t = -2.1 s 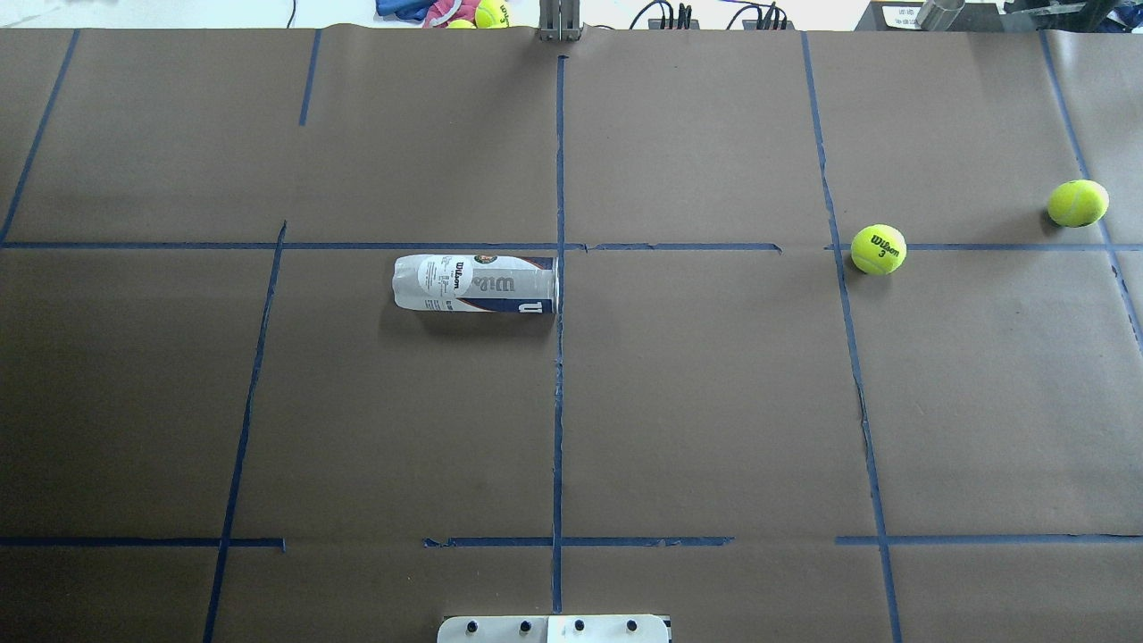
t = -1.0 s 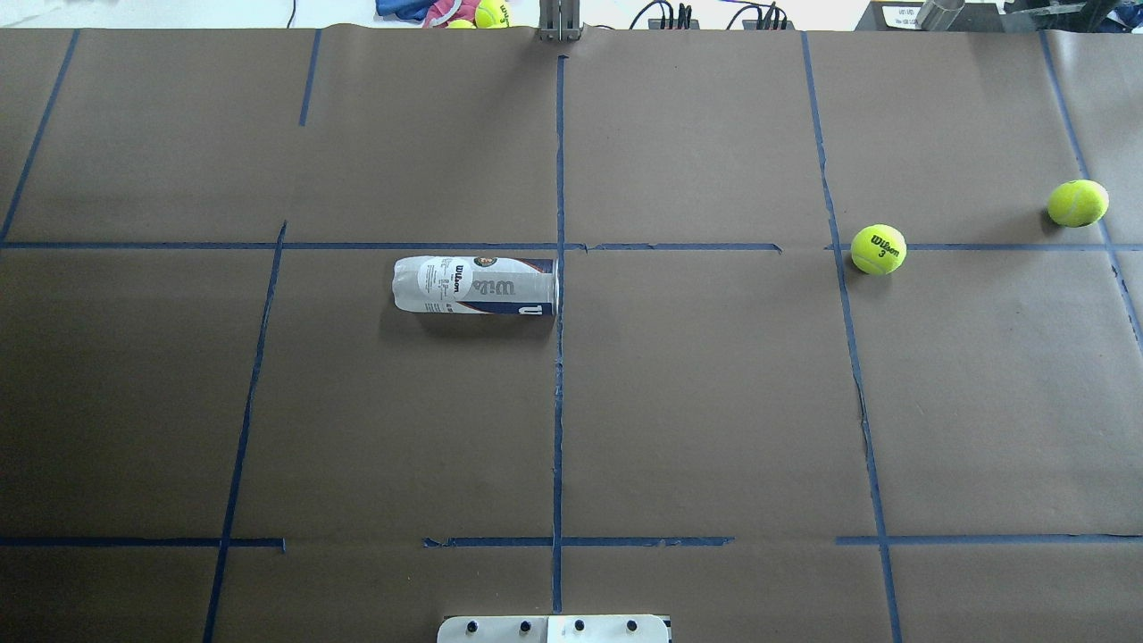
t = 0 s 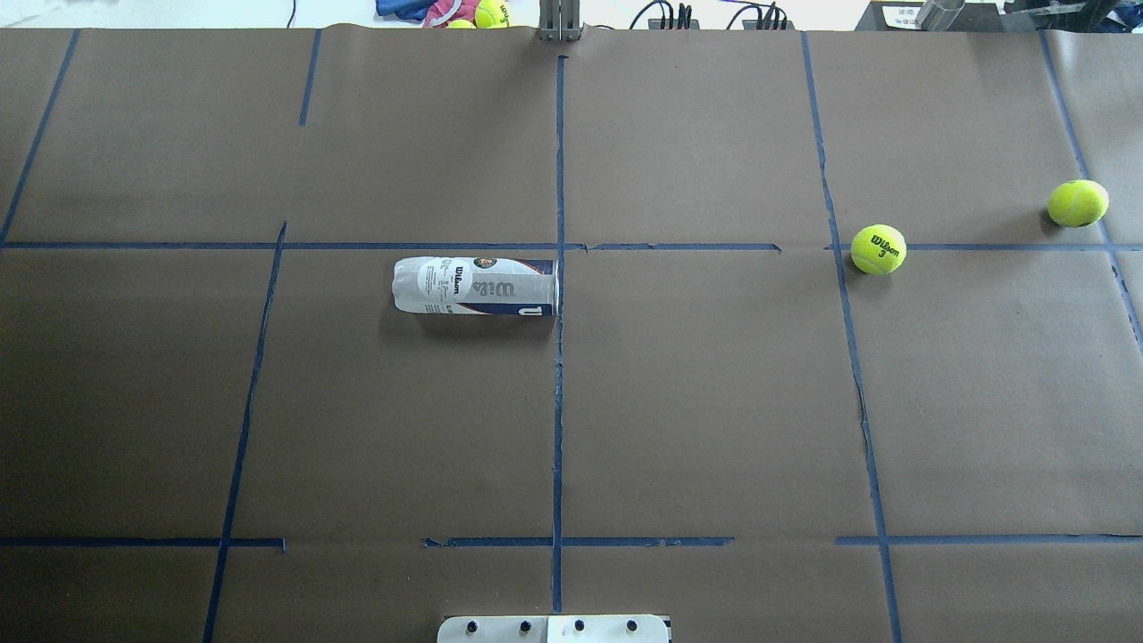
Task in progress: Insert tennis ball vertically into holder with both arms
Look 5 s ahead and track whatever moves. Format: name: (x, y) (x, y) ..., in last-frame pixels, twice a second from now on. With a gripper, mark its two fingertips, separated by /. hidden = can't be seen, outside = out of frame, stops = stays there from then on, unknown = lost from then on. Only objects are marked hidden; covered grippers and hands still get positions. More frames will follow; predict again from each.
robot's left gripper: outside outside outside (109, 208)/(143, 255) (313, 225)/(336, 285) (441, 241)/(457, 309) (503, 254)/(502, 324) (532, 253)/(528, 321) stops

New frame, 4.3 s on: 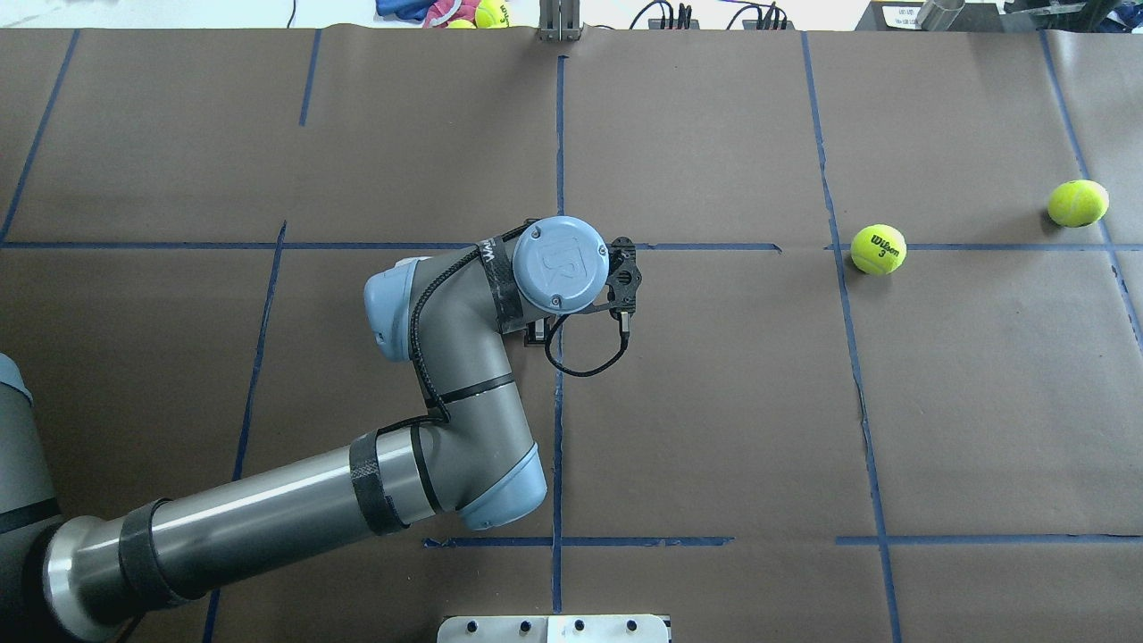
clear tennis ball can: hidden hidden hidden (475, 286) hidden hidden hidden (592, 213) (575, 236) (571, 253) (571, 267)
robot's left gripper: (533, 255)/(532, 320) (531, 257)/(531, 321) (530, 258)/(529, 321) (530, 255)/(527, 314) (531, 257)/(528, 307) (574, 206)/(582, 260) (615, 155)/(650, 207) (588, 161)/(631, 207) (563, 186)/(609, 229) (560, 206)/(605, 247) (559, 222)/(604, 262)
robot's right gripper: outside outside outside outside outside outside outside outside outside outside (1067, 216)/(1130, 199)

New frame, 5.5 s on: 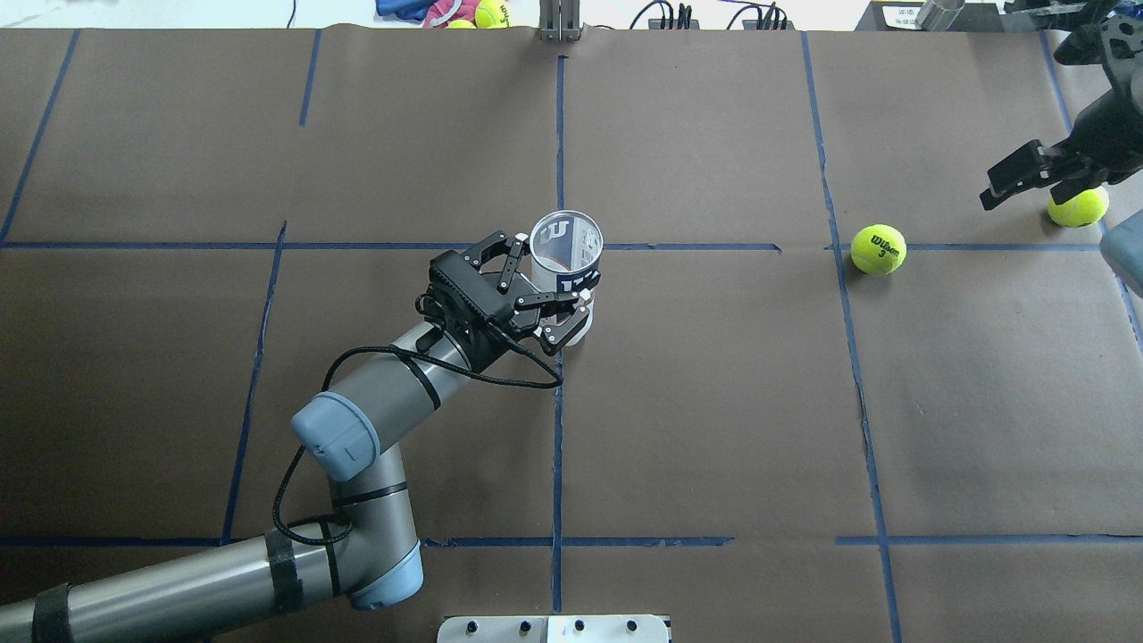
yellow tennis ball with logo: (877, 250) (877, 250) (877, 250) (879, 250) (866, 240) (852, 230) (827, 219) (742, 209) (661, 226) (606, 242) (582, 242)
robot's left gripper: (553, 233)/(598, 273) (553, 236)/(598, 276) (554, 238)/(599, 278) (554, 238)/(599, 278) (554, 239)/(599, 279) (555, 241)/(600, 281) (558, 246)/(603, 286) (557, 247)/(602, 288) (557, 251)/(602, 292) (554, 255)/(600, 297) (555, 258)/(603, 302)
robot's right gripper: (984, 206)/(1050, 200) (923, 227)/(988, 221) (883, 248)/(947, 237) (858, 257)/(917, 243) (845, 258)/(902, 243) (845, 256)/(886, 245) (800, 221)/(842, 214) (706, 203)/(753, 211) (625, 214)/(677, 231) (569, 233)/(625, 249) (550, 232)/(606, 249)

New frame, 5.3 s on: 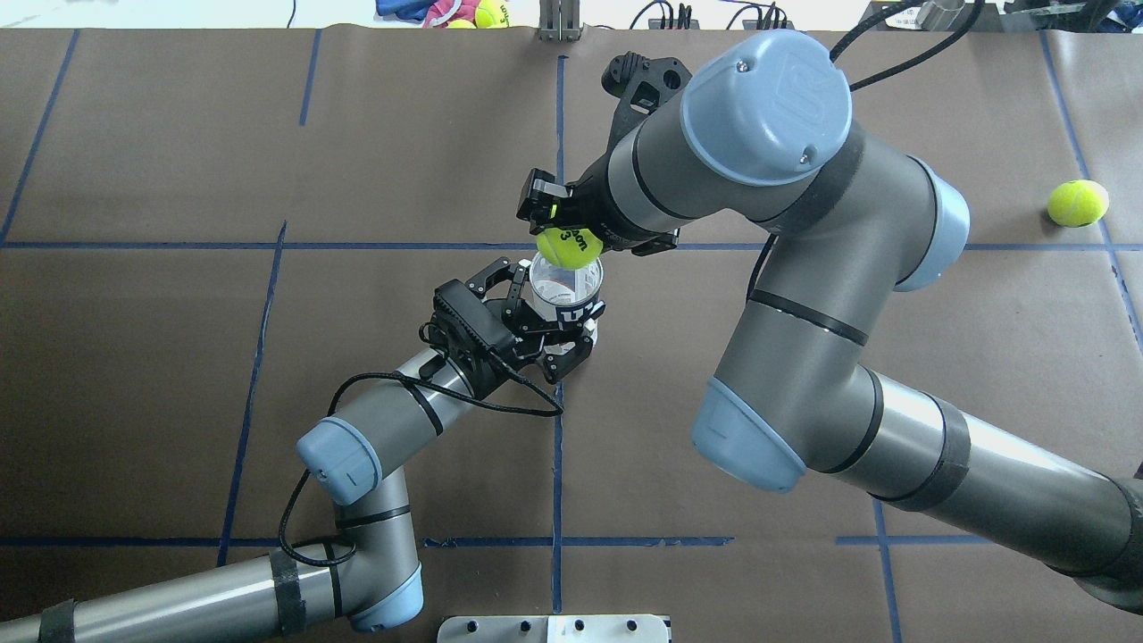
yellow tennis ball with logo: (570, 239) (566, 278) (569, 317) (571, 327) stops
robot's right gripper: (538, 227)/(594, 244) (525, 222)/(601, 245) (536, 226)/(615, 248) (661, 205)/(736, 212) (822, 169)/(892, 164) (977, 152)/(1050, 139) (1060, 176)/(1129, 153) (1066, 194)/(1129, 168) (1051, 215)/(1110, 187) (1042, 223)/(1097, 192) (1043, 223)/(1093, 194)

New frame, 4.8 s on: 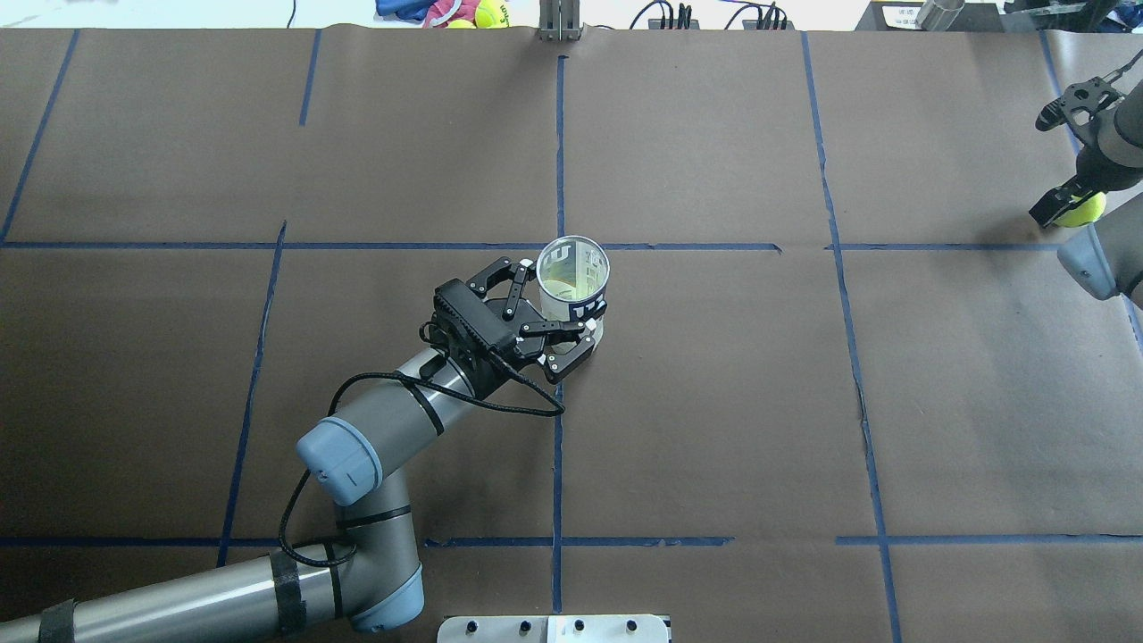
yellow tennis ball: (1077, 204) (1077, 204) (1036, 163) (909, 156) (724, 202) (609, 235) (579, 246) (573, 263) (570, 297) stops
robot's right gripper: (1042, 223)/(1095, 192) (1046, 220)/(1089, 195) (1007, 179)/(1047, 159) (875, 155)/(917, 155) (676, 200)/(723, 218) (561, 227)/(612, 251) (543, 228)/(596, 253) (535, 231)/(602, 261) (534, 230)/(607, 263) (567, 201)/(639, 237) (681, 148)/(749, 185)

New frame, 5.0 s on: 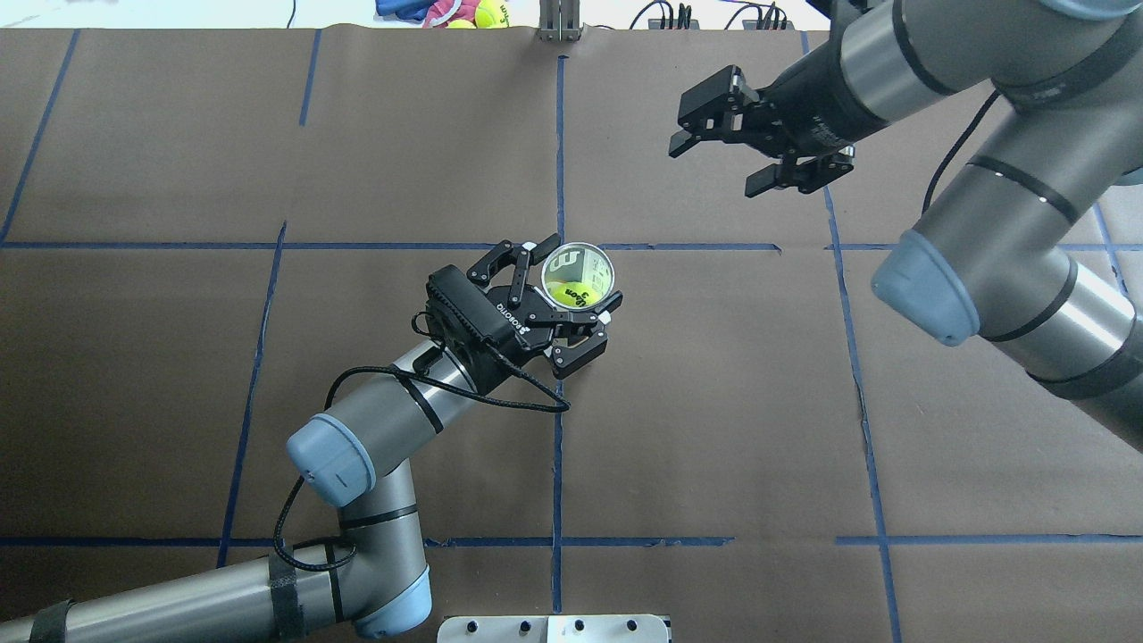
robot's left gripper: (564, 240)/(620, 292) (551, 190)/(613, 241) (493, 118)/(560, 160) (415, 97)/(482, 131) (266, 82)/(328, 108) (89, 78)/(151, 96) outside outside outside outside outside
robot's right gripper: (673, 151)/(742, 187) (752, 135)/(818, 166) (814, 128)/(879, 153) (900, 153)/(964, 164) (982, 162)/(1046, 166) (1077, 183)/outside (1139, 205)/outside outside outside outside outside

